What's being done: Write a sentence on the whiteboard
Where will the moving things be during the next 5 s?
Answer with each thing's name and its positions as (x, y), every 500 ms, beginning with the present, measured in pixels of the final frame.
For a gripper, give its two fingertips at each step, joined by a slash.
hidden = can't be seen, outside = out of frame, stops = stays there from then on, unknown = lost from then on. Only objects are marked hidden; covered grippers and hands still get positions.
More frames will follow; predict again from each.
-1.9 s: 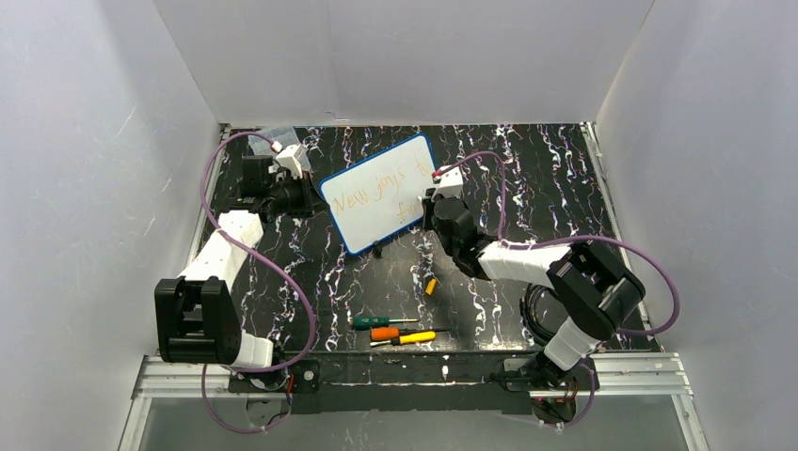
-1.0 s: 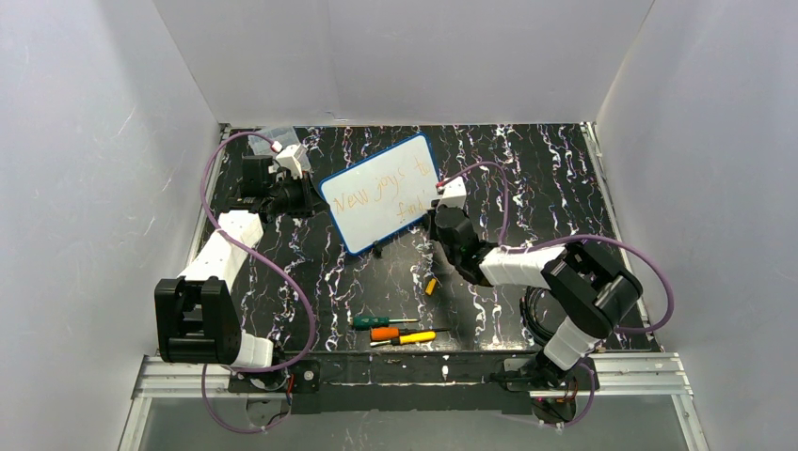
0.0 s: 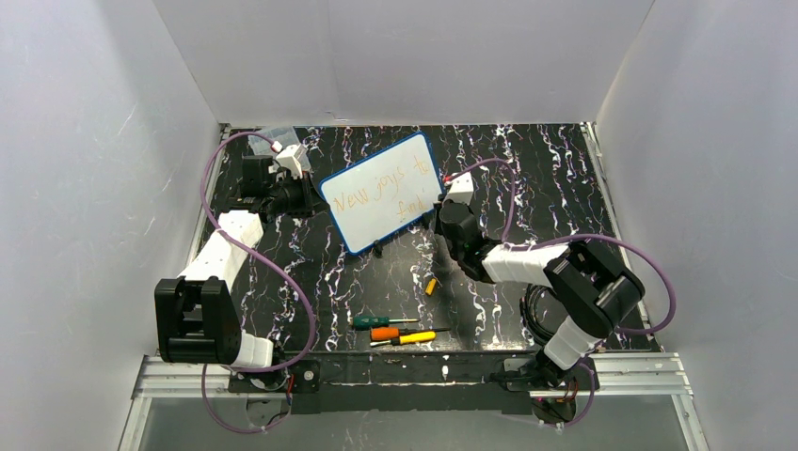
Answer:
white marker pen: (443, 206) (441, 206) hidden hidden hidden hidden hidden hidden hidden hidden (429, 294)
orange marker cap: (430, 287) (430, 287) (430, 287) (430, 287) (430, 287) (430, 287) hidden hidden hidden hidden (394, 316)
robot's left gripper: (331, 208)/(331, 207) (331, 208)/(331, 207) (330, 207)/(331, 207) (312, 214)/(330, 213) (324, 229)/(347, 238) (393, 276)/(411, 289) (424, 294)/(442, 305) (428, 287)/(439, 294) (418, 292)/(418, 292) (400, 296)/(401, 296) (391, 321)/(391, 322)
robot's right gripper: (439, 207)/(442, 207) (438, 208)/(441, 208) (438, 208)/(441, 208) (462, 197)/(465, 197) (463, 235)/(466, 235) (477, 257)/(481, 257) (500, 249)/(504, 249) (505, 250)/(509, 250) (498, 254)/(502, 254) (443, 264)/(445, 263) (430, 287)/(431, 286)

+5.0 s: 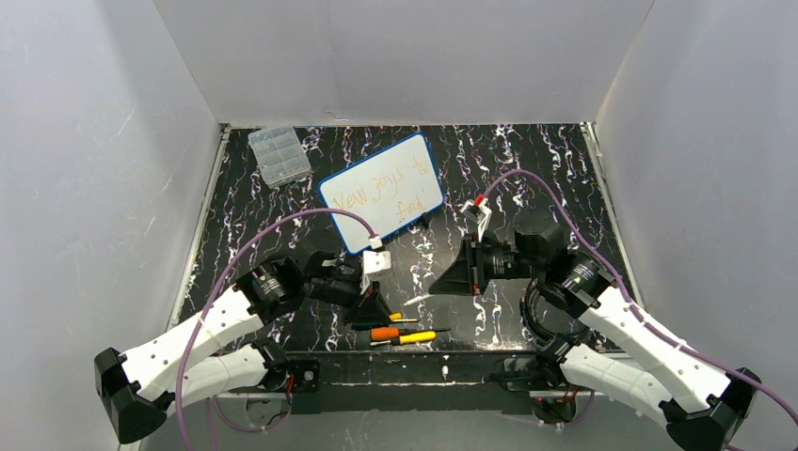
orange marker cap: (394, 316) (394, 316) (395, 316) (395, 316) (396, 314) (404, 306) (406, 305) (408, 305) (408, 305) (404, 309) (403, 299)
robot's left gripper: (391, 321)/(391, 322) (392, 322)/(392, 322) (392, 322)/(392, 322) (392, 321)/(392, 322) (393, 319)/(393, 319) (399, 311)/(399, 311) (403, 308)/(403, 308) (405, 308)/(405, 309) (405, 308)/(406, 308) (403, 310)/(403, 310) (405, 276)/(413, 292)

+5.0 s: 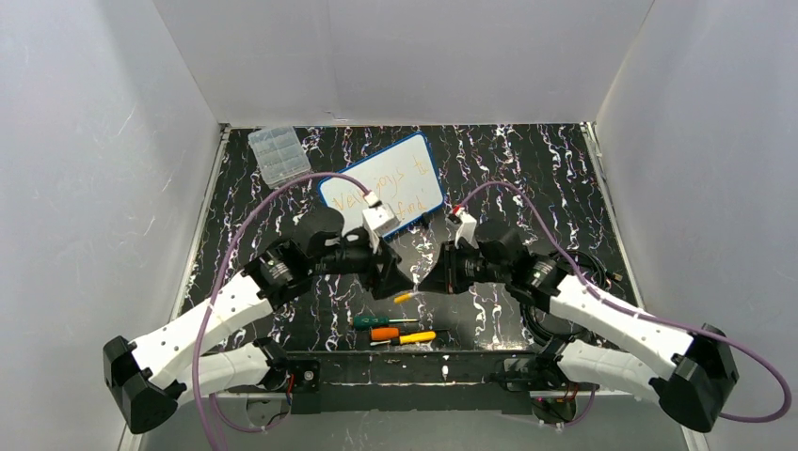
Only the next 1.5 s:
white marker pen: (421, 290) (446, 246) stops
orange marker cap: (403, 298) (430, 252) stops
robot's left gripper: (403, 265)/(414, 285) (316, 221)/(347, 224) (259, 227)/(295, 216) (245, 221)/(283, 210)
robot's right gripper: (420, 286)/(422, 286) (442, 243)/(451, 245) (485, 221)/(517, 227) (518, 200)/(554, 207)

